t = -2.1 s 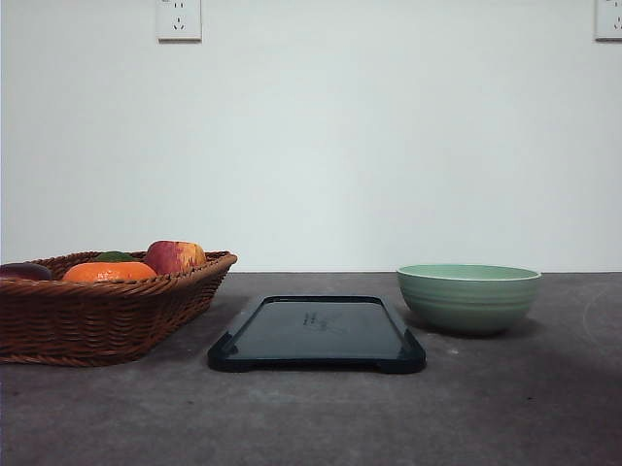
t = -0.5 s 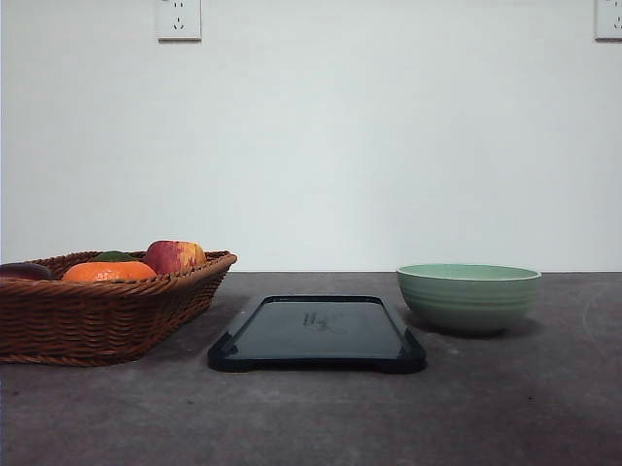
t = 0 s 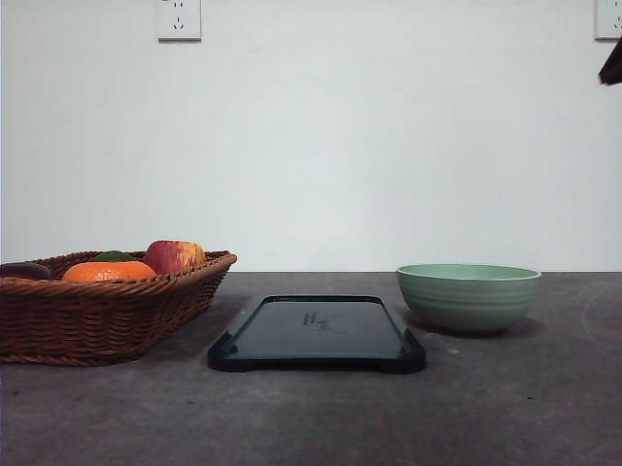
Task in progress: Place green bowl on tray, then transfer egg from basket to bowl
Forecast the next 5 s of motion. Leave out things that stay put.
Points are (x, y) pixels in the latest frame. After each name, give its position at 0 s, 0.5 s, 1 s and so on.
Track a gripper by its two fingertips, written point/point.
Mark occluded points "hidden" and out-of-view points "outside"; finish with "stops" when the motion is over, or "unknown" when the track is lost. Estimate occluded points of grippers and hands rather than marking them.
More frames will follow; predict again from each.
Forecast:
green bowl: (468, 299) (468, 299) (468, 299) (468, 299) (468, 299) (468, 295) (463, 229) (375, 133) (322, 214) (313, 286) (309, 293)
robot's left gripper: outside (18, 108)/(19, 107) (3, 115)/(34, 102) (3, 115)/(34, 101) (4, 114)/(35, 101) (4, 114)/(35, 100) (4, 114)/(35, 100) (4, 114)/(35, 100) (2, 116)/(34, 102) outside/(31, 110) outside/(29, 132)
robot's right gripper: (599, 77)/(600, 77) (574, 138)/(575, 139) (556, 139)/(603, 154) (534, 174)/(576, 187) (511, 254)/(543, 263) (523, 283)/(524, 283) (519, 214)/(519, 214) (423, 121)/(423, 121) (371, 209)/(371, 209) (362, 267)/(363, 267) (351, 273)/(370, 277)

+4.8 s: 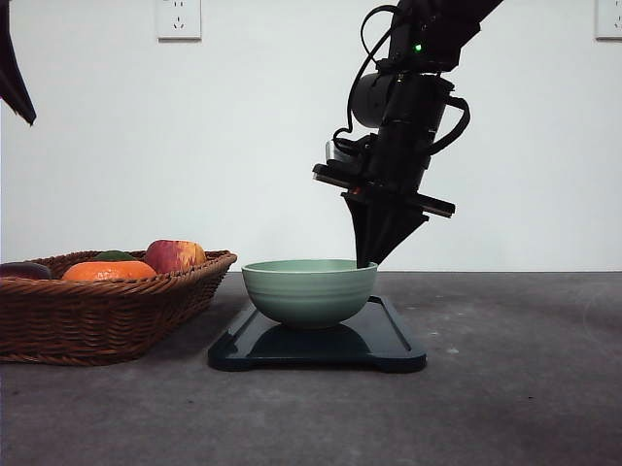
robot's left gripper: outside/(30, 126) outside/(30, 131) outside/(28, 133) outside/(27, 134) (6, 148)/(38, 135) (81, 166)/(118, 151) (98, 239)/(134, 230) (100, 288)/(136, 281) (103, 293)/(139, 287) (108, 302)/(129, 298) (105, 297)/(126, 294)
robot's right gripper: (351, 273)/(366, 277) (352, 212)/(370, 217) (358, 164)/(376, 171) (428, 155)/(448, 163) (572, 164)/(597, 172) (619, 104)/outside (620, 106)/outside outside outside (620, 96)/outside (620, 96)/outside

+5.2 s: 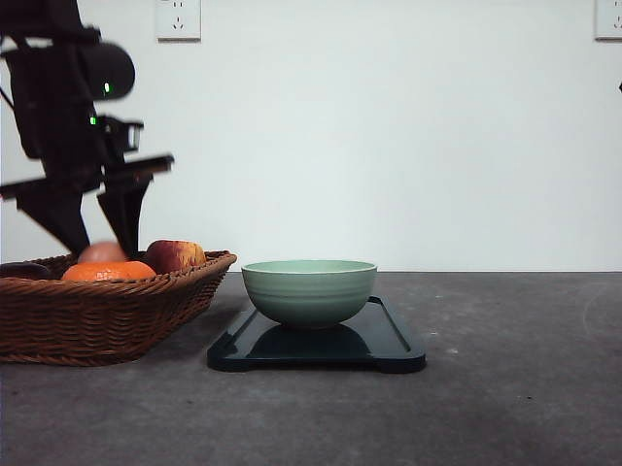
brown egg: (103, 263) (196, 209) (290, 154) (304, 213) hidden hidden hidden hidden hidden hidden hidden
robot's left gripper: (109, 263)/(129, 260) (181, 197)/(198, 188) (296, 154)/(313, 145) (317, 207)/(335, 201) (315, 263)/(333, 259) (313, 295)/(335, 291) (303, 293)/(334, 287) (263, 205)/(310, 190) (152, 215)/(204, 197) outside/(24, 189) outside
robot's right gripper: (620, 96)/outside (620, 96)/outside (620, 96)/outside (620, 96)/outside (620, 96)/outside (620, 96)/outside outside outside (589, 136)/(612, 143) (500, 168)/(520, 174) (491, 172)/(492, 172)

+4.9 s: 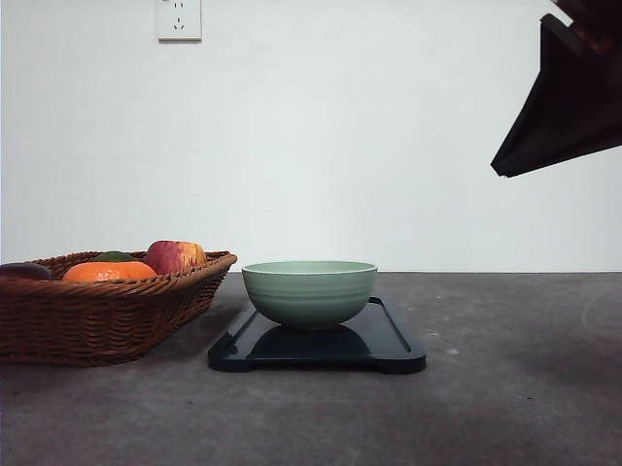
robot's right gripper: (490, 171)/(492, 171) (491, 172)/(492, 173) (491, 172)/(492, 172) (491, 171)/(492, 172) (490, 171)/(492, 171) (514, 147)/(515, 147) outside outside stops

